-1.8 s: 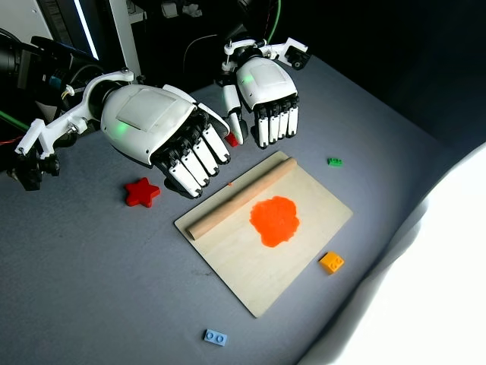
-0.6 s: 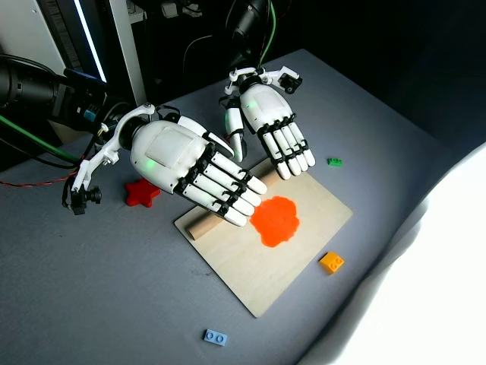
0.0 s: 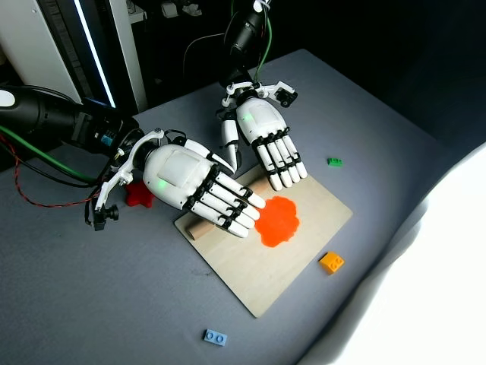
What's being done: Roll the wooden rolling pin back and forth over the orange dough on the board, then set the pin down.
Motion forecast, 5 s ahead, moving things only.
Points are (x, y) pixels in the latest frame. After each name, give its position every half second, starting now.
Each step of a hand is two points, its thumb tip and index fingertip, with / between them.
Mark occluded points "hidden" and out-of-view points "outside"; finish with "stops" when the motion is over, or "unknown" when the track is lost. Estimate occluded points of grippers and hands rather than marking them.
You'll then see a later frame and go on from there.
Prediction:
wooden rolling pin: (243, 198) (243, 198) (243, 198) (244, 199) (247, 201) (251, 204) (255, 208) (260, 211) (263, 215) (266, 219) (269, 222)
left robot hand: (233, 173)/(264, 205) (236, 179)/(264, 211) (238, 186)/(265, 219) (240, 192)/(265, 225) (240, 196)/(266, 229) (243, 199)/(269, 234) (246, 204)/(272, 239) (249, 210)/(274, 247) (252, 216)/(278, 254) (254, 220)/(280, 259) (257, 224)/(283, 264)
right robot hand: (235, 170)/(278, 189) (237, 174)/(280, 193) (240, 178)/(283, 196) (242, 180)/(286, 199) (244, 183)/(287, 202) (247, 187)/(291, 206) (252, 192)/(296, 211) (256, 195)/(300, 214) (260, 199)/(304, 218) (262, 204)/(308, 224) (264, 209)/(310, 230)

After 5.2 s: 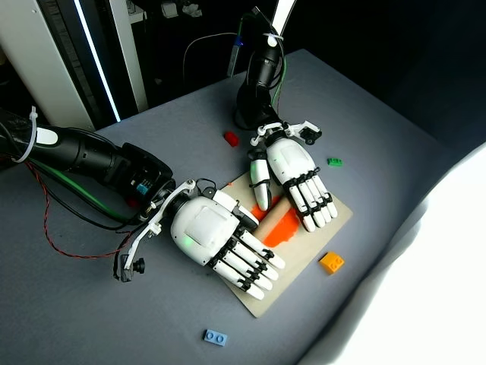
wooden rolling pin: (270, 223) (274, 227) (276, 231) (279, 235) (284, 240) (290, 246) (291, 247) (292, 247) (291, 247) (290, 246) (287, 245)
left robot hand: (258, 225)/(284, 266) (261, 230)/(287, 275) (261, 238)/(286, 284) (262, 242)/(286, 289) (262, 242)/(287, 289) (268, 239)/(295, 284) (271, 237)/(297, 282) (275, 236)/(298, 280) (275, 235)/(298, 279) (274, 233)/(297, 278) (270, 235)/(293, 278)
right robot hand: (264, 210)/(311, 231) (269, 213)/(317, 234) (273, 217)/(322, 235) (277, 220)/(328, 238) (284, 223)/(334, 240) (290, 225)/(340, 243) (293, 227)/(340, 245) stops

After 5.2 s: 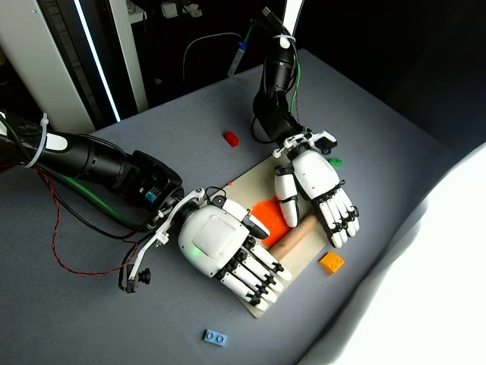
wooden rolling pin: (286, 245) (283, 242) (280, 240) (277, 237) (275, 235) (273, 232) (270, 228) (266, 224) (262, 219) (258, 215) (254, 212)
left robot hand: (269, 235)/(291, 278) (264, 234)/(287, 277) (261, 230)/(284, 273) (258, 226)/(281, 268) (259, 224)/(282, 265) (261, 219)/(285, 258) (259, 213)/(282, 251) (256, 211)/(278, 249) (251, 210)/(273, 248) (247, 207)/(269, 244) (242, 206)/(263, 243)
right robot hand: (293, 226)/(338, 246) (290, 222)/(333, 244) (286, 216)/(328, 238) (281, 210)/(324, 232) (276, 206)/(319, 227) (273, 202)/(314, 224) (268, 197)/(308, 220) (262, 192)/(303, 216) (257, 187)/(297, 212) (253, 185)/(292, 210) (251, 182)/(289, 206)

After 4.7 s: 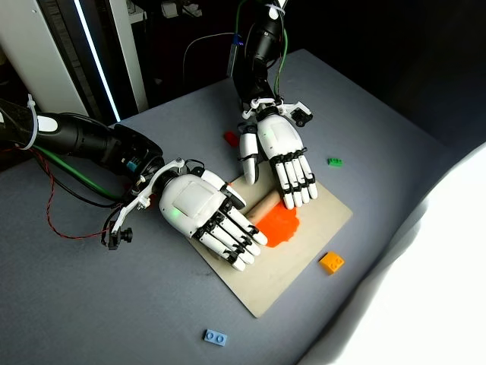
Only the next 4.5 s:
wooden rolling pin: (256, 214) (253, 210) (251, 208) (246, 204) stops
left robot hand: (245, 205)/(267, 243) (240, 206)/(260, 243) (238, 205)/(257, 243) (237, 204)/(256, 240) (237, 202)/(256, 239) (242, 198)/(263, 234) (248, 196)/(271, 233) (247, 204)/(268, 243) (233, 223)/(249, 263) (225, 234)/(237, 275)
right robot hand: (251, 184)/(290, 208) (250, 180)/(289, 204) (248, 176)/(286, 201) (242, 174)/(279, 199) (240, 172)/(276, 198) (239, 172)/(275, 199) (243, 174)/(281, 201) (251, 174)/(289, 203) (254, 167)/(287, 201) (255, 163)/(286, 199)

